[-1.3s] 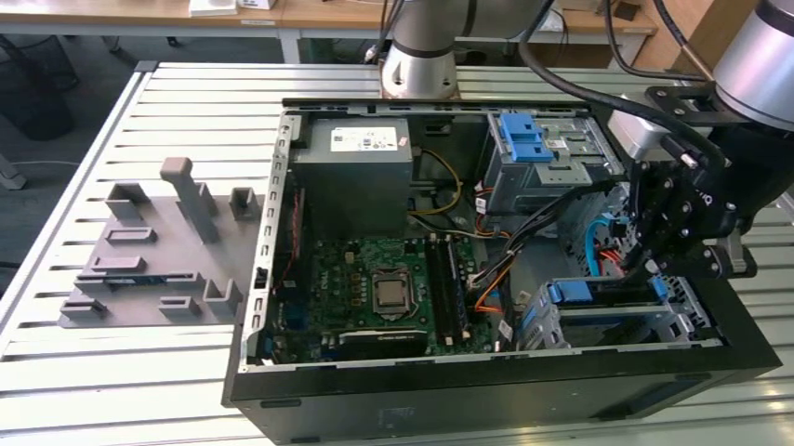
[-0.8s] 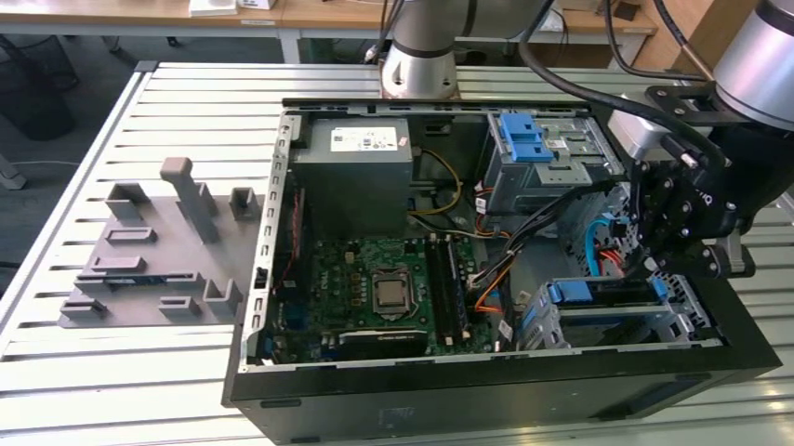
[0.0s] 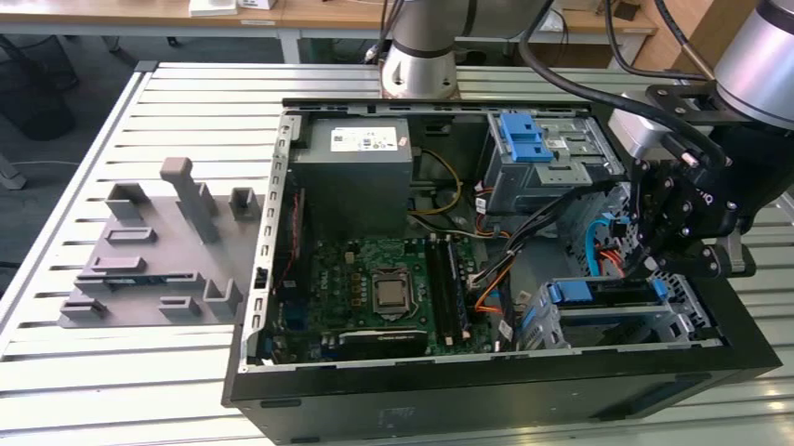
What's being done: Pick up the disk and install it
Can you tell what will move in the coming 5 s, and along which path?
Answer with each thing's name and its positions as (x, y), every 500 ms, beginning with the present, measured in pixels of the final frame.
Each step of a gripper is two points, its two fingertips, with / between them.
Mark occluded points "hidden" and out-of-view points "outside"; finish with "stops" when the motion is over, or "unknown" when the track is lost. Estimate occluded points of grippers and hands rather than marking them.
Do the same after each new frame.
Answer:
black robot gripper: (624, 273)/(625, 251) (621, 273)/(622, 252) (618, 273)/(619, 253) (615, 274)/(617, 254) (615, 271)/(616, 251) (617, 265)/(617, 247) (618, 260)/(618, 243) (620, 255)/(619, 239) (617, 241)/(616, 227) (614, 234)/(613, 222) (612, 232)/(611, 221)

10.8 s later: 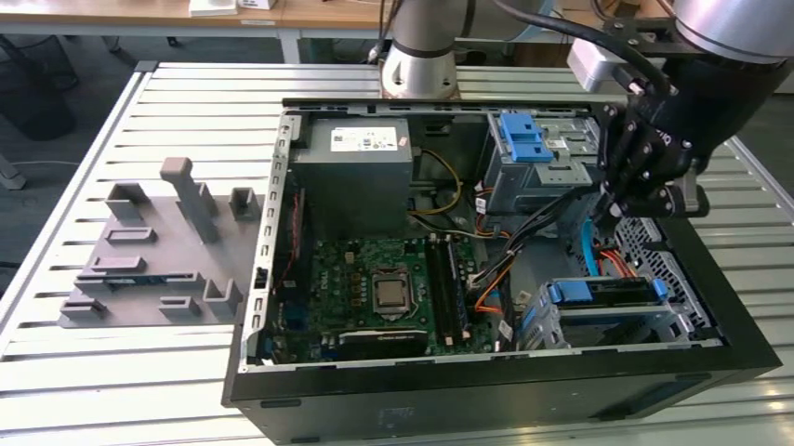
black robot gripper: (597, 227)/(594, 217) (600, 235)/(597, 225) (602, 242)/(600, 230) (604, 245)/(601, 234) (603, 245)/(600, 234) (601, 245)/(599, 234) (599, 245)/(597, 234) (598, 247)/(595, 236) (597, 250)/(594, 238) (597, 254)/(594, 243) (597, 259)/(594, 247)

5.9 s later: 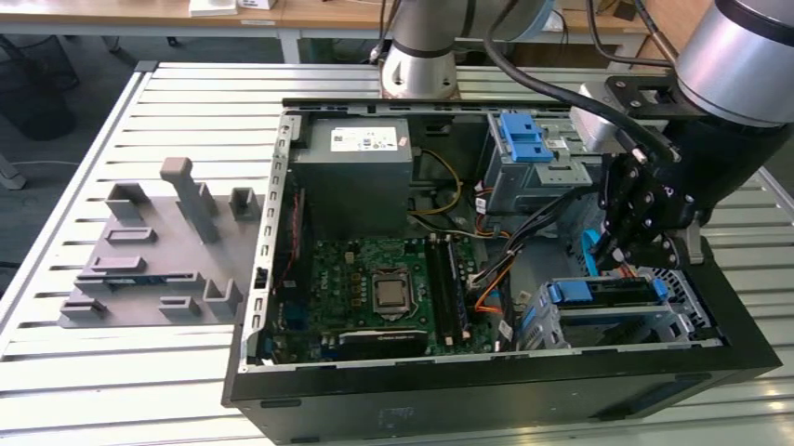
black robot gripper: (597, 268)/(594, 255) (599, 273)/(596, 261) (600, 278)/(598, 265) (602, 282)/(599, 270) (602, 284)/(599, 272) stops

